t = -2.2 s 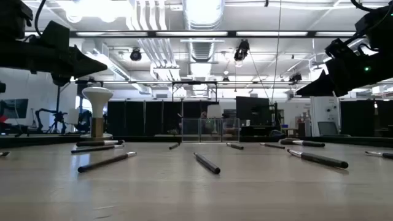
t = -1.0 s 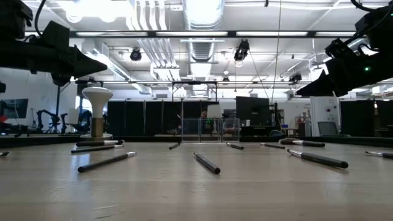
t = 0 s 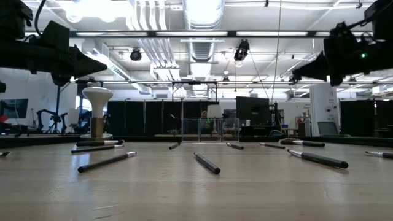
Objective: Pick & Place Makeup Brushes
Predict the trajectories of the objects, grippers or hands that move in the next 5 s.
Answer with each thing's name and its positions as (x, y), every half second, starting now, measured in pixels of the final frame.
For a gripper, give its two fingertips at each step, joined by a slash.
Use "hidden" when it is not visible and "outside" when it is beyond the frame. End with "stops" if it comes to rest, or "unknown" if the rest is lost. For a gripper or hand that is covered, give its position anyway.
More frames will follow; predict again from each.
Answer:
large fluffy powder brush: (302, 143) (302, 143) (302, 143) (302, 143) (303, 143) (287, 127) (260, 106) (240, 122) (236, 143) (236, 143) (233, 133)
thin black makeup brush: (273, 145) (273, 145) (273, 145) (273, 145) (273, 145) (273, 145) (273, 145) (277, 146) (281, 146) (278, 145) (278, 145)
robot's left gripper: (105, 74)/(105, 74) (105, 74)/(105, 74) (106, 74)/(106, 74) (106, 85)/(106, 85) (106, 92)/(106, 92) (107, 91)/(107, 91) stops
robot's right gripper: (292, 71)/(292, 71) (293, 87)/(293, 87) (292, 116)/(295, 116) (295, 141)/(305, 141) (296, 148)/(300, 148) (288, 130)/(290, 130) (253, 96)/(254, 97) (238, 96)/(238, 96) (252, 122)/(254, 122) (253, 144)/(254, 143) (250, 145)/(250, 145)

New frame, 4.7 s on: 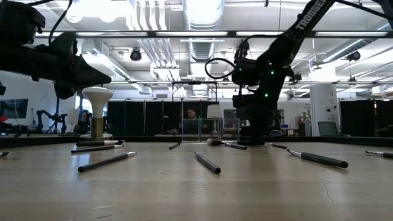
large fluffy powder brush: (236, 143) (229, 125) (215, 74) (188, 45) (179, 36) (174, 29) (157, 51) (140, 132) (138, 144) (138, 144) (142, 143)
robot's left gripper: (108, 88)/(108, 88) (109, 85)/(109, 85) (117, 62)/(117, 62) (138, 55)/(138, 53) (168, 33)/(167, 27) (175, 31)/(175, 26) (177, 38)/(179, 32) (173, 49)/(173, 48) (133, 107)/(134, 106) (125, 134)/(129, 132) (132, 145)/(134, 144)
robot's right gripper: (251, 148)/(252, 147) (245, 129)/(245, 129) (221, 83)/(221, 83) (193, 61)/(193, 62) (172, 50)/(172, 51) (172, 49)/(172, 50) (168, 62)/(168, 63) (171, 69)/(171, 69) (190, 87)/(190, 87) stops

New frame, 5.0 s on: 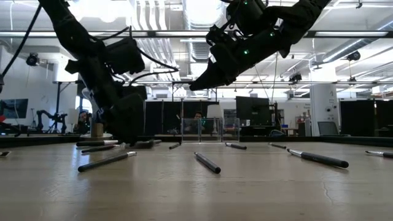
large fluffy powder brush: (142, 144) (141, 128) (147, 107) (154, 87) (159, 71) (173, 66) (196, 80) (202, 97) (205, 103) (206, 105) (209, 112)
robot's left gripper: (132, 145)/(134, 144) (132, 126)/(132, 126) (140, 80)/(140, 80) (144, 70)/(144, 70) (144, 67)/(144, 67) (145, 65)/(145, 62) (146, 70)/(146, 67) (158, 88)/(158, 88) (180, 108)/(180, 108) (185, 121)/(185, 121) (183, 121)/(183, 121)
robot's right gripper: (191, 89)/(191, 89) (191, 89)/(191, 89) (187, 84)/(188, 82) (170, 78)/(169, 70) (152, 86)/(151, 82) (167, 72)/(167, 72) (190, 81)/(190, 81) (194, 102)/(195, 102) (197, 107)/(198, 107) (197, 109)/(198, 109) (201, 114)/(202, 114)

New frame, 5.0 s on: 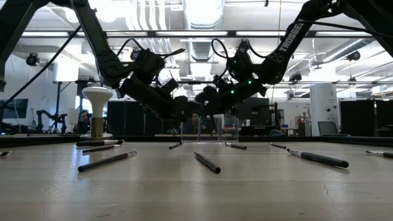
large fluffy powder brush: (209, 112) (209, 116) (208, 118) (205, 123) stops
thin black makeup brush: (278, 145) (278, 145) (278, 145) (278, 145) (278, 145) (278, 145) (278, 145) (282, 145) (278, 133) (250, 100) (228, 89)
robot's left gripper: (183, 121)/(183, 121) (182, 120)/(182, 120) (170, 106)/(170, 106) (158, 97)/(158, 97) (156, 93)/(156, 93) (158, 91)/(158, 91) stops
robot's right gripper: (201, 114)/(202, 114) (201, 114)/(203, 115) (201, 116)/(202, 117) (200, 115)/(204, 117) (215, 104)/(215, 104) (262, 114)/(262, 114) (267, 135)/(273, 136) (266, 148)/(271, 148) (265, 136)/(266, 136) (238, 89)/(239, 89) (207, 71)/(208, 72)

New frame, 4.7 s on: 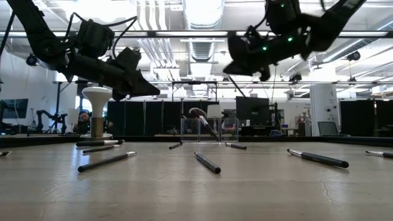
thin black makeup brush: (234, 82) (224, 94) (215, 105) (210, 114) (209, 126) stops
robot's left gripper: (158, 92)/(158, 92) (158, 91)/(158, 91) (158, 92)/(158, 92) (158, 92)/(158, 92) (158, 92)/(158, 92) (157, 95)/(157, 95) (124, 105)/(124, 105) (34, 109)/(36, 108) (2, 127)/(16, 126) outside/(1, 147) outside
robot's right gripper: (223, 72)/(224, 72) (199, 78)/(199, 78) (199, 96)/(200, 96) (202, 102)/(203, 102) (205, 100)/(208, 101) (227, 95)/(227, 95) (254, 97)/(254, 98) (265, 106)/(265, 106) (268, 109)/(268, 109) stops

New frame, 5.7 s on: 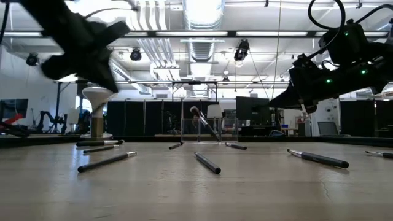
slim black brush with silver ferrule: (98, 108) (167, 87) (198, 90) (211, 95) (211, 97) (211, 109) (210, 115) (209, 118) (209, 120) stops
robot's left gripper: (118, 86)/(118, 86) (175, 70)/(175, 70) (202, 70)/(202, 70) (208, 82)/(208, 82) (207, 79)/(207, 79) (209, 91)/(210, 91) (208, 94)/(209, 93) (198, 90)/(198, 90) (172, 84)/(172, 84) (163, 81)/(163, 81) (162, 83)/(162, 83)
robot's right gripper: (267, 106)/(267, 106) (266, 105)/(266, 105) (267, 105)/(267, 105) (267, 106)/(267, 106) (267, 106)/(267, 106) (267, 106)/(267, 106) (267, 106)/(267, 106) (267, 108)/(267, 108) (238, 85)/(239, 86) (210, 106)/(216, 110) (204, 109)/(208, 111)

